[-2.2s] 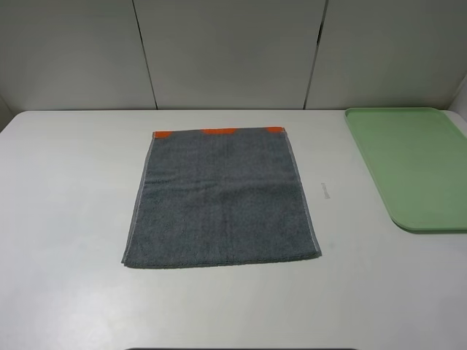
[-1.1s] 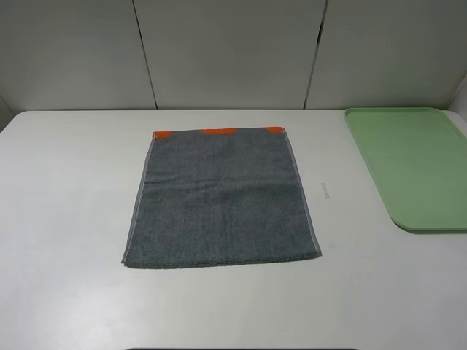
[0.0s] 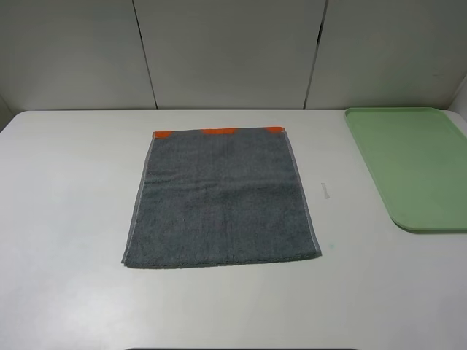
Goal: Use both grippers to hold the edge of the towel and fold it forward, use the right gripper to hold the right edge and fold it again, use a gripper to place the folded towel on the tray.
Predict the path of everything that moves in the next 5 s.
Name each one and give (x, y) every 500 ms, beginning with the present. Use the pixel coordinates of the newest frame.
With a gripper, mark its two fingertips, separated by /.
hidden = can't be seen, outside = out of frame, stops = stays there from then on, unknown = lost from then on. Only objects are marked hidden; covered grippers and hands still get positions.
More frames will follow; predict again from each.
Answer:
left gripper: outside outside outside (50, 294)/(57, 222) (67, 298)/(81, 228) (94, 296)/(108, 231) (110, 295)/(124, 236) (117, 299)/(132, 241) (124, 300)/(139, 244) (131, 297)/(143, 244) (138, 293)/(147, 244)
right gripper: outside outside outside (317, 241)/(334, 188) (304, 248)/(315, 196) (300, 259)/(303, 208) (301, 268)/(298, 218) (298, 275)/(294, 226) (296, 280)/(291, 232) stops

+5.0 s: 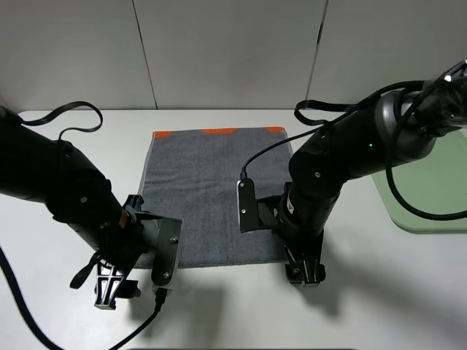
grey towel with orange pattern: (221, 195) (220, 198) (219, 200) (219, 202) (219, 203) (218, 204) (217, 205) (216, 211) (216, 217) (215, 222) (212, 218)
left gripper: (139, 293)/(147, 244) (144, 277)/(148, 253) (146, 269)/(149, 255) (149, 263)/(150, 255) (141, 257)/(142, 252) (119, 252)/(121, 247) (100, 247)/(102, 242) (98, 247)/(99, 242) (96, 247)/(97, 242) (94, 245)/(95, 240) (95, 223)/(96, 218)
right gripper: (293, 281)/(289, 233) (290, 272)/(288, 244) (287, 263)/(286, 246) (284, 256)/(283, 246) (285, 249)/(284, 245) (292, 245)/(291, 240) (298, 242)/(297, 237) (301, 244)/(300, 238) (304, 246)/(303, 240) (306, 244)/(305, 238) (294, 214)/(293, 209)

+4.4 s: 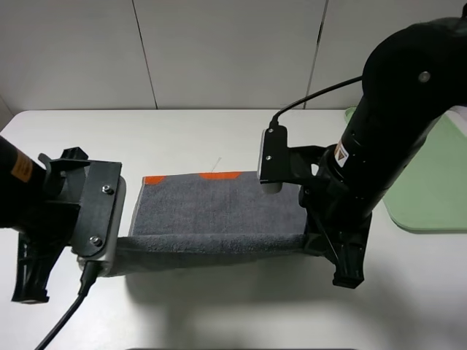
grey towel with orange pattern: (215, 222) (213, 219) (210, 215) (213, 211) (218, 203) (215, 198) (221, 205) stops
left gripper: (93, 247)/(95, 242) (95, 226)/(96, 221) (96, 204)/(97, 200) (120, 183)/(121, 179) (136, 169)/(137, 165) (135, 161)/(137, 157) (146, 170)/(150, 144) (124, 174)/(130, 140) (82, 180)/(90, 133) outside outside
right gripper: (307, 247)/(306, 241) (295, 217)/(295, 212) (284, 187)/(283, 183) (284, 176)/(283, 172) (285, 160)/(284, 156) (280, 160)/(280, 155) (278, 172)/(279, 149) (281, 170)/(285, 143) (286, 163)/(296, 132) (287, 173)/(309, 139) (284, 179)/(315, 144)

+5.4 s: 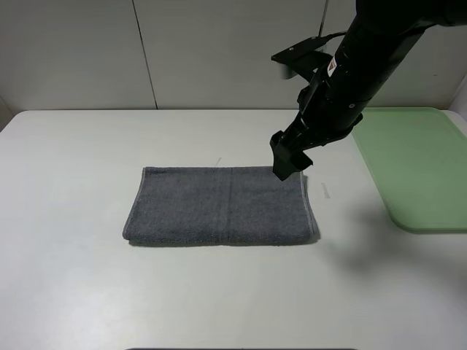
right gripper: (281, 180)/(316, 146) (278, 181)/(317, 147) (277, 180)/(318, 147) (273, 177)/(319, 149) (270, 174)/(320, 152) (264, 166)/(319, 151) (262, 167)/(318, 160) (269, 178)/(323, 178) (275, 196)/(325, 196) (274, 205)/(323, 203) (280, 206)/(316, 203)

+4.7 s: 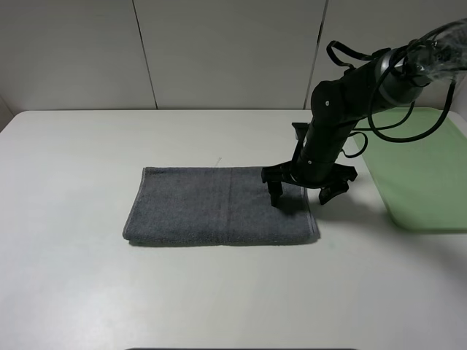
grey towel with orange pattern: (221, 206) (229, 206) (244, 205) (259, 204) (275, 201) (293, 195) (303, 193) (294, 197) (287, 201) stops
right gripper: (274, 206)/(322, 204) (284, 205)/(313, 202) (299, 196)/(319, 193) (313, 187)/(324, 184) (326, 176)/(330, 174) (331, 163)/(335, 161) (324, 158)/(329, 156) (300, 167)/(305, 165) (275, 173)/(292, 169) (242, 175)/(296, 170) (248, 163)/(308, 155)

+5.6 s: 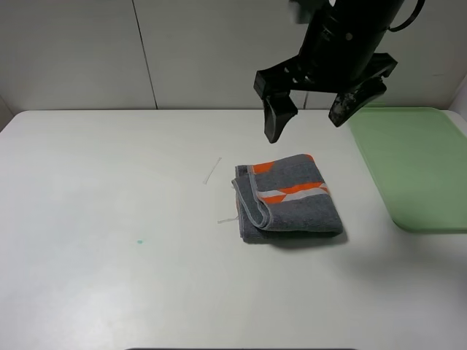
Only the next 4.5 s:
right gripper: (271, 142)/(336, 126) (287, 149)/(351, 130) (300, 147)/(361, 129) (308, 143)/(362, 135) (305, 164)/(351, 162) (298, 180)/(340, 177) (299, 187)/(338, 183) (294, 194)/(331, 189) (291, 194)/(329, 191) (290, 197)/(328, 191)

